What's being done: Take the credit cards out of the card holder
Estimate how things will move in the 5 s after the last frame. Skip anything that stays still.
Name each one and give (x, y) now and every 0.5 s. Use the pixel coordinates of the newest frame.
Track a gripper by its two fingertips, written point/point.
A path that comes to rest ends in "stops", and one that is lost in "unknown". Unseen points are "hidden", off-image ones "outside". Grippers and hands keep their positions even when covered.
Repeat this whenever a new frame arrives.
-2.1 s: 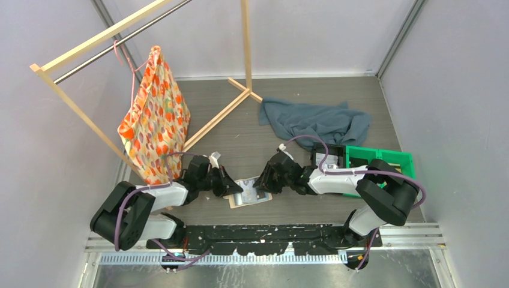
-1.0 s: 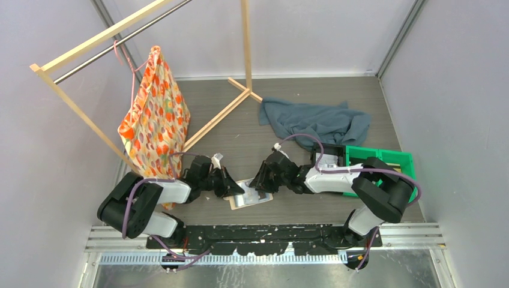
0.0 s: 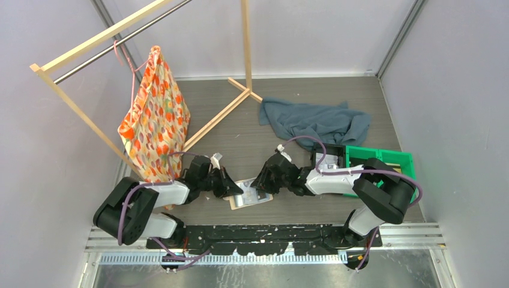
silver credit card: (243, 193) (242, 193) (241, 193) (240, 194) (240, 194) (240, 191) (240, 190) (242, 188) (245, 185) (247, 184) (249, 183)
robot's left gripper: (242, 191)/(242, 191) (240, 192)/(240, 191) (235, 194)/(236, 194) (233, 195)/(233, 195) (234, 193)/(235, 192) (234, 190)/(234, 189) (234, 185)/(234, 185) (234, 187)/(235, 187) (239, 183)/(239, 183) (240, 182)/(241, 182) (242, 180)/(242, 179)
robot's right gripper: (252, 185)/(257, 188) (252, 185)/(257, 188) (252, 185)/(257, 188) (255, 186)/(260, 188) (255, 186)/(260, 188) (255, 186)/(260, 188) (255, 186)/(260, 188) (258, 184)/(269, 188) (252, 176)/(263, 181) (248, 179)/(254, 183) (249, 183)/(249, 183)

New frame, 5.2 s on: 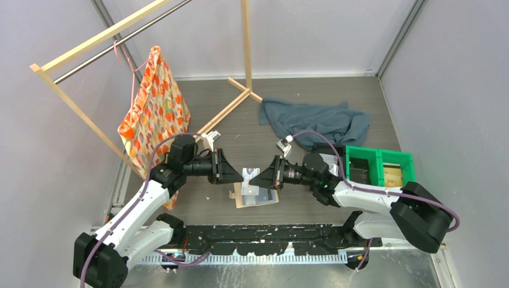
silver credit card: (251, 181) (287, 162) (312, 164) (325, 169) (324, 169) (324, 169) (324, 168) (325, 168) stops
robot's left gripper: (242, 179)/(243, 178) (225, 166)/(233, 165) (222, 169)/(232, 167) (219, 173)/(229, 170) (216, 173)/(228, 170) (218, 174)/(229, 171) (218, 174)/(229, 172) (218, 175)/(229, 173) (224, 179)/(234, 175) (234, 186)/(242, 180) (234, 189)/(242, 184)
robot's right gripper: (250, 182)/(250, 182) (283, 162)/(283, 162) (326, 156)/(326, 156) (334, 149)/(334, 150) (334, 148)/(334, 149) (335, 158)/(335, 159) (327, 159)/(327, 163) (330, 161)/(330, 172) (303, 146)/(310, 158) (267, 181)/(278, 186) (257, 183)/(268, 189)

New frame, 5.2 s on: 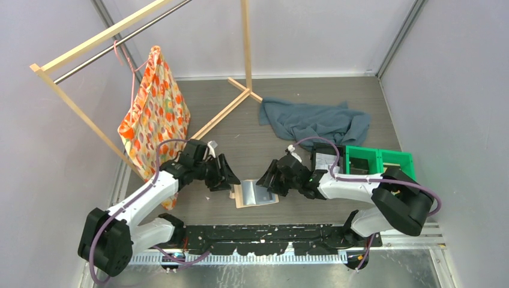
tan card holder: (256, 193) (250, 195) (247, 197) stops
robot's left gripper: (231, 187)/(240, 182) (227, 185)/(235, 180) (224, 181)/(233, 177) (239, 189)/(248, 186) (259, 193)/(269, 191) (252, 198)/(262, 197) (238, 202)/(249, 200) (238, 193)/(248, 191) (221, 192)/(233, 189) (214, 193)/(225, 189) (214, 197)/(225, 193)
robot's right gripper: (257, 184)/(267, 189) (244, 186)/(253, 191) (230, 190)/(241, 194) (256, 175)/(266, 179) (279, 179)/(290, 185) (271, 187)/(280, 191) (262, 188)/(270, 191) (261, 186)/(267, 188) (250, 192)/(258, 194) stops

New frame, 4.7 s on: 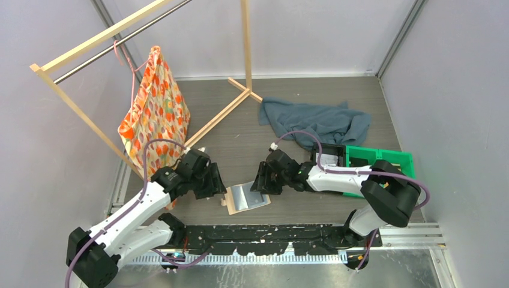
tan card holder: (247, 197) (244, 198) (243, 198) (252, 196) (259, 194) stops
robot's left gripper: (214, 194)/(225, 190) (215, 200)/(226, 196) (226, 199)/(232, 197) (248, 185)/(250, 185) (245, 176)/(251, 175) (242, 186)/(248, 185) (244, 188)/(250, 187) (249, 190)/(255, 189) (250, 191)/(256, 191) (248, 192)/(253, 191) (244, 192)/(249, 191)
robot's right gripper: (251, 190)/(261, 192) (246, 192)/(256, 194) (247, 194)/(257, 196) (271, 188)/(281, 192) (273, 191)/(284, 195) (261, 188)/(271, 192) (261, 188)/(271, 193) (267, 188)/(277, 193) (263, 188)/(273, 193) (266, 187)/(277, 192) (267, 184)/(277, 190)

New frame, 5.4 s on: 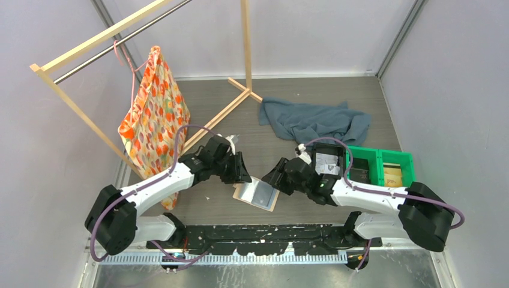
tan card holder: (256, 193) (256, 193) (256, 193) (255, 192) (252, 191) (245, 190) (241, 190) stops
robot's left gripper: (245, 181)/(251, 180) (240, 187)/(247, 186) (238, 191)/(244, 190) (233, 185)/(241, 184) (229, 199)/(237, 197) (228, 197)/(236, 195) (223, 190)/(231, 189) stops
robot's right gripper: (263, 179)/(272, 185) (265, 184)/(274, 190) (264, 184)/(274, 190) (264, 185)/(274, 190) (260, 186)/(270, 190) (253, 184)/(263, 187) (244, 182)/(254, 185) (239, 184)/(249, 187) stops

